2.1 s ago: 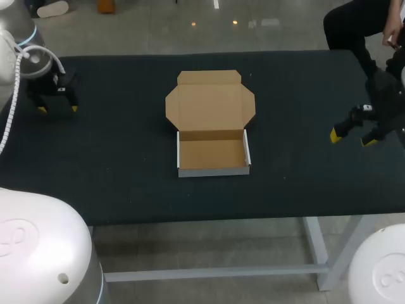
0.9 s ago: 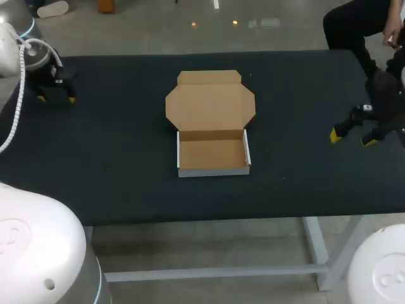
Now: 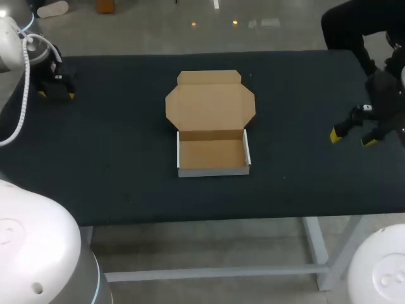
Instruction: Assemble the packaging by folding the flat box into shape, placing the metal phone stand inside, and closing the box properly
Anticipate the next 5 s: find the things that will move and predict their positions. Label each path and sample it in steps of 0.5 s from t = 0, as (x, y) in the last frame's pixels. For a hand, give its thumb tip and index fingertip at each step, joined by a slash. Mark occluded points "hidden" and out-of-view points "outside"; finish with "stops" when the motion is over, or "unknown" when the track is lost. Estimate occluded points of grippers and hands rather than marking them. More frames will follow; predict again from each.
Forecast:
human hand: outside outside outside outside outside (402, 6)/(394, 4) outside (342, 8)/(333, 12) (343, 8)/(334, 12) stops
robot's left gripper: (58, 92) (58, 88) (59, 86) (59, 85) (59, 84) (60, 83) (61, 82) (62, 81) stops

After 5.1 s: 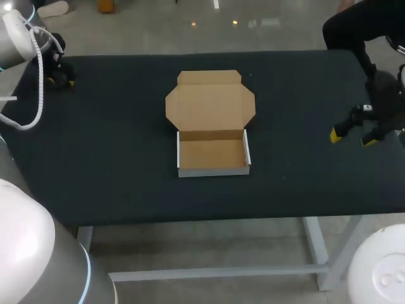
human hand: (346, 8)/(338, 12) outside outside outside (352, 6)/(340, 7) outside outside outside outside (370, 18)/(359, 18) outside
robot's left gripper: (63, 79) (62, 79) (63, 78) (63, 78) (64, 77) (64, 77) (61, 74) (59, 72) (59, 74) (60, 76) (54, 74)

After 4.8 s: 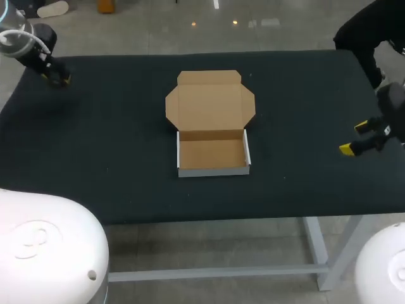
dark metal phone stand: (59, 75) (61, 73) (76, 81) (85, 86) (91, 88) (99, 87) (119, 99) (135, 109) (147, 113) (157, 117) (169, 121)
human hand: outside (402, 18)/(397, 22) outside outside (402, 46)/(397, 49) outside outside outside (384, 26)/(374, 29) outside outside
robot's left gripper: (57, 75) (57, 73) (72, 80) (81, 84) (84, 87) (95, 85) (113, 97) (128, 107) (139, 112) (150, 115) (164, 120)
robot's right gripper: (354, 138) (356, 137) (350, 148) (338, 151) (324, 148) stops

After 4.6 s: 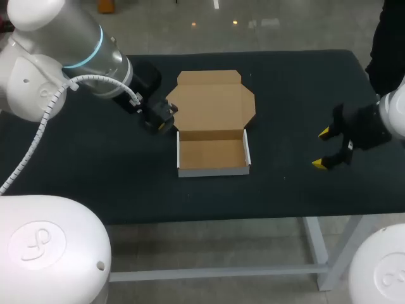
dark metal phone stand: (159, 117) (172, 122) (185, 126) (197, 131) (204, 137) (210, 143) (212, 148) (212, 149) stops
robot's left gripper: (152, 117) (166, 121) (181, 125) (192, 130) (201, 134) (207, 141) (208, 146) (208, 148) (208, 150) (208, 147) (204, 144)

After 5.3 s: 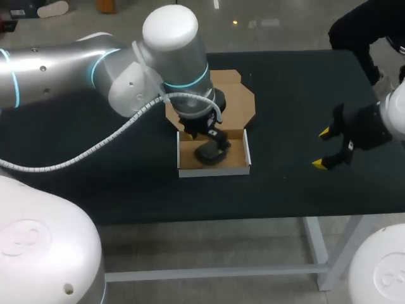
cardboard box: (211, 123) (211, 123) (211, 123) (211, 123) (211, 123) (211, 124) (212, 128) (212, 132) (212, 136) stops
dark metal phone stand: (211, 152) (211, 152) (211, 152) (211, 152) (211, 152) (211, 153) (211, 158) (211, 162) (211, 166) stops
robot's left gripper: (207, 141) (211, 140) (202, 140) (206, 146) (212, 154) (217, 162) (217, 170) (217, 179) (215, 184) (218, 180) (217, 163)

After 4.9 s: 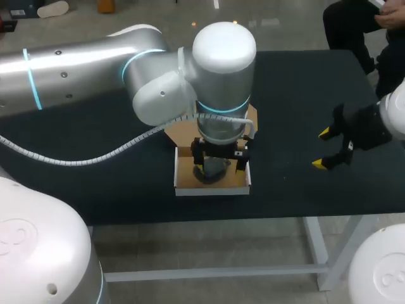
human hand: (383, 11)/(376, 18) (383, 18)/(392, 29) (387, 13)/(395, 22) (390, 8)/(397, 16) (388, 14)/(394, 22) (385, 20)/(391, 28) (382, 27)/(388, 34) outside outside outside outside
robot's left gripper: (219, 166) (204, 150) (189, 137) (180, 124) (173, 121) (170, 121) (161, 120) (154, 115) (149, 110) (151, 108) (159, 107)
robot's right gripper: (322, 148) (322, 148) (322, 148) (322, 148) (322, 148) (317, 145) (316, 132) (308, 119) (297, 106) (287, 97) (279, 94)

